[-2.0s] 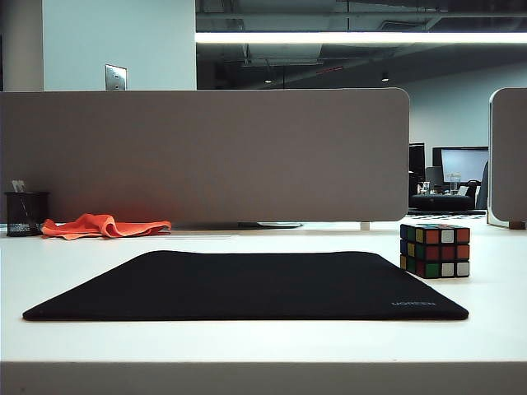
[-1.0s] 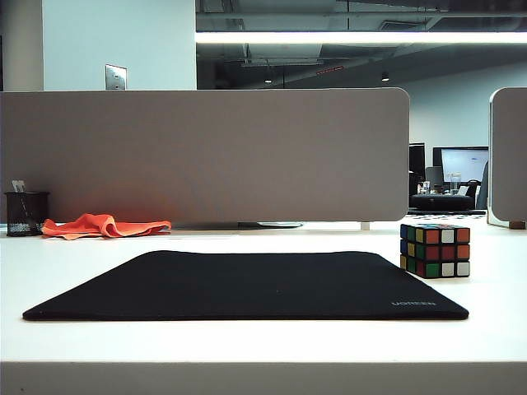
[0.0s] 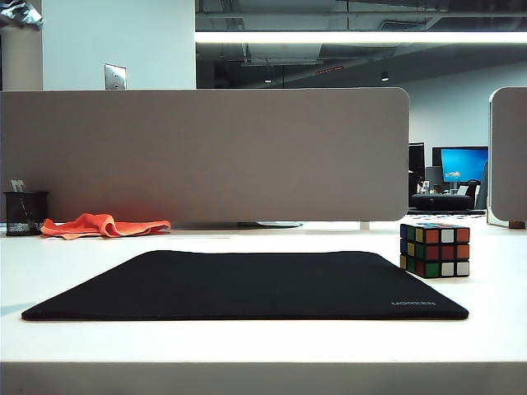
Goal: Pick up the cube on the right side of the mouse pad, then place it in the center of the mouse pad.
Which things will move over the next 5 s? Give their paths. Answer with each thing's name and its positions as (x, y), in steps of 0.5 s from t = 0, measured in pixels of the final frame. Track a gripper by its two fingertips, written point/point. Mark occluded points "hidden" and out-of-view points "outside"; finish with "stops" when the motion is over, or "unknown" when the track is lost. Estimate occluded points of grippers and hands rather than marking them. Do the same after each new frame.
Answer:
Rubik's cube: (435, 251) (435, 251) (435, 251) (435, 251) (435, 251) (435, 251) (435, 251) (435, 251) (434, 247) (424, 208) (346, 114)
robot's left gripper: (37, 22)/(38, 21) (44, 45)/(67, 27) (45, 49)/(71, 28) (50, 49)/(75, 27) (52, 51)/(76, 28) (53, 54)/(77, 30) (52, 57)/(76, 32) stops
robot's right gripper: outside outside (456, 84)/(520, 99) (419, 177)/(478, 179) (414, 204)/(473, 205) (402, 235)/(459, 238) (407, 245)/(463, 245) (410, 246)/(459, 246) (416, 245)/(455, 245) (407, 208)/(445, 209) (332, 101)/(364, 117)

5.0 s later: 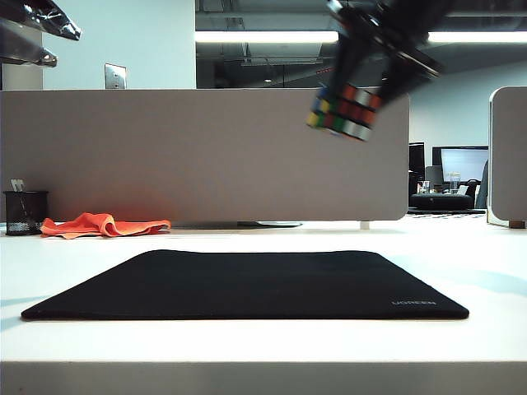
Rubik's cube: (344, 111) (276, 104) (259, 176) (259, 246) (253, 250) stops
robot's left gripper: (53, 60)/(77, 34) (56, 58)/(78, 32) (56, 58)/(78, 32) (56, 58)/(78, 33) (55, 60)/(78, 34) (56, 59)/(77, 34) (50, 55)/(60, 47) (12, 17)/(20, 13) outside outside outside
robot's right gripper: (329, 99)/(361, 115) (261, 87)/(295, 102) (243, 169)/(277, 173) (243, 243)/(278, 241) (235, 238)/(286, 236) (331, 82)/(331, 82) (396, 35)/(396, 35) outside outside outside outside

